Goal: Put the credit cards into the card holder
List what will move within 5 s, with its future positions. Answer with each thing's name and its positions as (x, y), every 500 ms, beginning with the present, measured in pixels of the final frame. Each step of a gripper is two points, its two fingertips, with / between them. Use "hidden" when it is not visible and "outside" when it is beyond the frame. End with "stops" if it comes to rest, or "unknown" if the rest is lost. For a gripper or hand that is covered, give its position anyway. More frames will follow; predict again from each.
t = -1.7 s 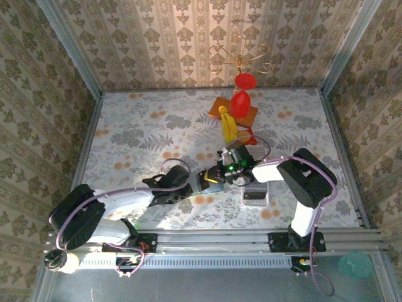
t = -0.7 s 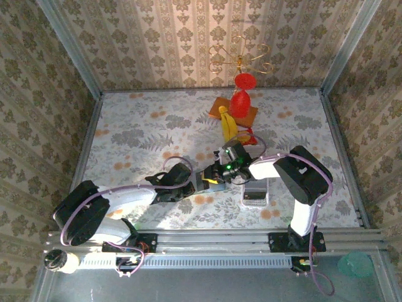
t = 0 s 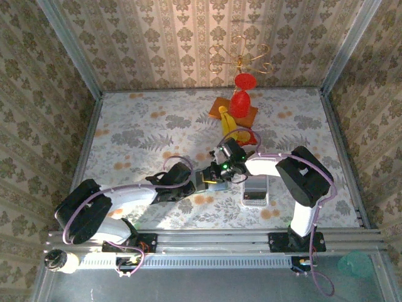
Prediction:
robot's left gripper: (190, 189)/(192, 188) (190, 189)/(192, 188) (190, 189)/(192, 188) (189, 189)/(190, 188) (180, 188)/(184, 186) (181, 183)/(186, 181) (180, 187)/(186, 185) (183, 190)/(187, 187) stops
robot's right gripper: (203, 181)/(205, 181) (202, 180)/(205, 180) (204, 182)/(210, 182) (204, 184)/(206, 184) (203, 184)/(209, 184) (209, 181)/(215, 180) (211, 181)/(218, 180) (209, 182)/(218, 180) (202, 180)/(211, 180) (203, 178)/(211, 177) (212, 179)/(221, 177)

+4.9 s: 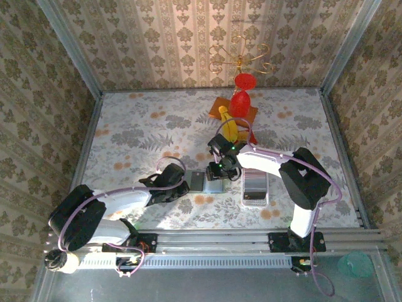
robot's left gripper: (184, 190)/(187, 188) (184, 189)/(187, 188) (184, 189)/(187, 188) (185, 189)/(188, 188) (185, 189)/(188, 187) (186, 189)/(188, 187) (185, 189)/(189, 187) (176, 190)/(182, 187) (185, 185)/(193, 182) (184, 181)/(193, 178) (181, 182)/(191, 179)
robot's right gripper: (211, 178)/(220, 177) (212, 180)/(221, 179) (212, 177)/(222, 175) (210, 179)/(219, 177) (204, 180)/(215, 179) (192, 177)/(202, 177) (185, 174)/(196, 175) (192, 150)/(204, 152) (236, 178)/(242, 158) (257, 198)/(254, 176) (254, 194)/(250, 175)

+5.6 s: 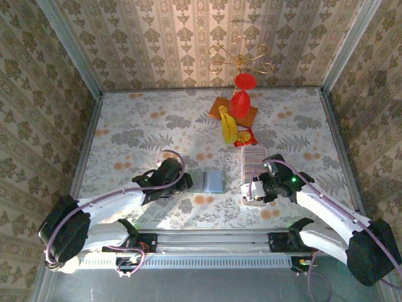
black credit card: hidden hidden hidden hidden (225, 159) (215, 172) (211, 175) (210, 176) (209, 177) (208, 178) (206, 179)
robot's left gripper: (182, 183)/(190, 180) (182, 183)/(190, 181) (182, 184)/(190, 181) (182, 182)/(192, 179) (182, 183)/(192, 180) (185, 184)/(189, 182) (184, 186)/(188, 185) (185, 187)/(188, 186) stops
robot's right gripper: (255, 193)/(253, 185) (255, 191)/(254, 188) (256, 190)/(256, 189) (250, 189)/(250, 189) (231, 159)/(231, 159) (217, 169)/(217, 169) (215, 174)/(215, 174) (213, 175)/(213, 175) (213, 176)/(213, 176) (212, 177)/(212, 177) (210, 179)/(210, 179)

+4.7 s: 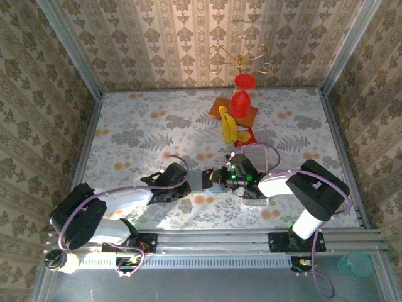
black credit card: (207, 179) (205, 180) (205, 180) (206, 180) (204, 180) (202, 181) (201, 181) (200, 181) (198, 180) stops
robot's left gripper: (186, 190)/(188, 188) (186, 189)/(188, 188) (186, 189)/(188, 188) (186, 189)/(188, 188) (186, 189)/(188, 188) (186, 189)/(188, 188) (183, 189)/(187, 187) (183, 189)/(187, 187) (182, 189)/(187, 187) (178, 188)/(182, 185) (179, 185)/(183, 183)
robot's right gripper: (211, 178)/(211, 178) (208, 179)/(208, 179) (203, 178)/(210, 180) (207, 179)/(213, 180) (203, 180)/(210, 181) (202, 179)/(206, 180) (202, 181)/(208, 181) (204, 182)/(210, 182) (196, 181)/(202, 180) (198, 181)/(204, 180) (199, 181)/(205, 181)

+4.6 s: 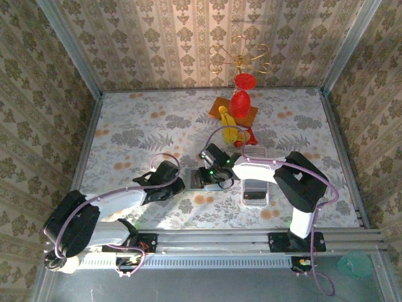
robot's left gripper: (177, 187)/(182, 184) (179, 185)/(183, 183) (179, 185)/(182, 183) (179, 185)/(183, 183) (179, 185)/(184, 183) (179, 185)/(183, 183) (180, 185)/(183, 184) (180, 185)/(183, 183) (181, 186)/(184, 184) (170, 189)/(176, 186) (177, 174)/(185, 171)
robot's right gripper: (199, 181)/(205, 180) (198, 181)/(205, 181) (193, 179)/(200, 179) (206, 172)/(215, 171) (208, 177)/(217, 175) (203, 176)/(214, 175) (195, 174)/(205, 174) (187, 171)/(197, 172) (178, 170)/(188, 171) (197, 139)/(207, 135) (246, 194)/(246, 174)

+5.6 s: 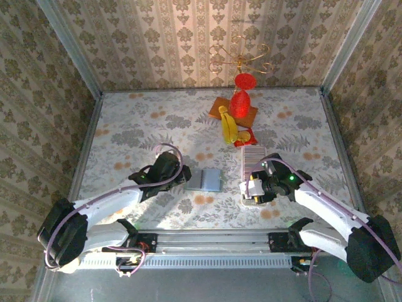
black credit card: hidden hidden hidden hidden hidden (233, 167) (214, 172) (211, 173) (208, 174) stops
robot's left gripper: (182, 173)/(188, 171) (181, 176)/(188, 173) (181, 177)/(187, 174) (181, 177)/(187, 175) (180, 179)/(187, 176) (181, 175)/(191, 172) (179, 177)/(186, 174) (182, 181)/(185, 180) stops
robot's right gripper: (256, 196)/(252, 180) (255, 193)/(252, 182) (255, 191)/(254, 186) (256, 189)/(256, 187) (255, 189)/(255, 189) (236, 166)/(236, 166) (218, 172)/(218, 172) (213, 175)/(213, 175) (212, 175)/(212, 175) stops

